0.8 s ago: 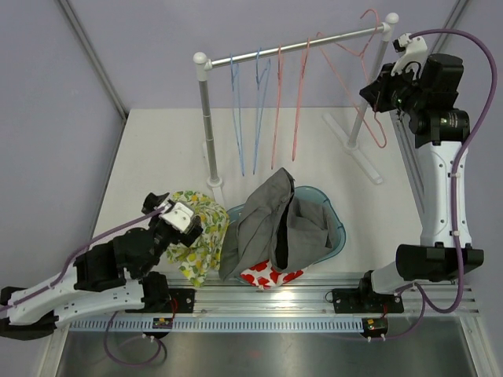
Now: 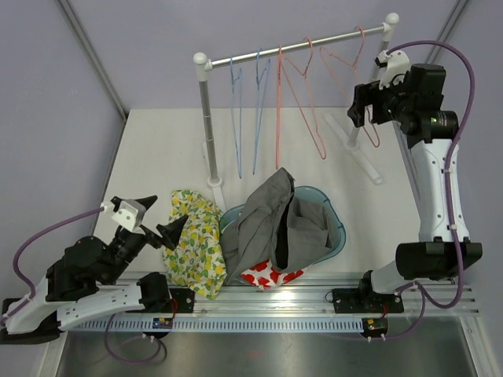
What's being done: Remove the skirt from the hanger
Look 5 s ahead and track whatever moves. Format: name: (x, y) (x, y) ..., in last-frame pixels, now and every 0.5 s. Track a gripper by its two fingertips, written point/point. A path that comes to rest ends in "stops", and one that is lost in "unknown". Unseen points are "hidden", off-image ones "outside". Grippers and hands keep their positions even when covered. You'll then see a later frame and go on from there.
lemon-print skirt: (194, 243) (194, 243) (194, 243) (194, 244) (195, 246) (238, 221) (274, 225) (266, 239) (270, 245) (277, 242) (277, 242)
blue wire hanger: (237, 114) (237, 114) (236, 113) (236, 113) (236, 113) (238, 112) (240, 111) (243, 110) (245, 109) (241, 107) (241, 105)
left gripper: (156, 197)/(187, 216) (142, 192)/(174, 204) (131, 192)/(164, 199) (126, 196)/(156, 200) (126, 198)/(154, 203) (123, 198)/(150, 205) (135, 192)/(165, 202) (157, 190)/(189, 204) (171, 195)/(202, 210) (178, 194)/(208, 208) (176, 192)/(206, 206)
right gripper: (351, 118)/(369, 123) (268, 200)/(291, 205) (202, 232)/(219, 243) (200, 246)/(214, 240) (202, 234)/(209, 236) (253, 171)/(259, 174) (296, 187)/(300, 191) (284, 215)/(291, 220) (302, 224)/(321, 229) (354, 187)/(375, 188) (369, 176)/(388, 184)

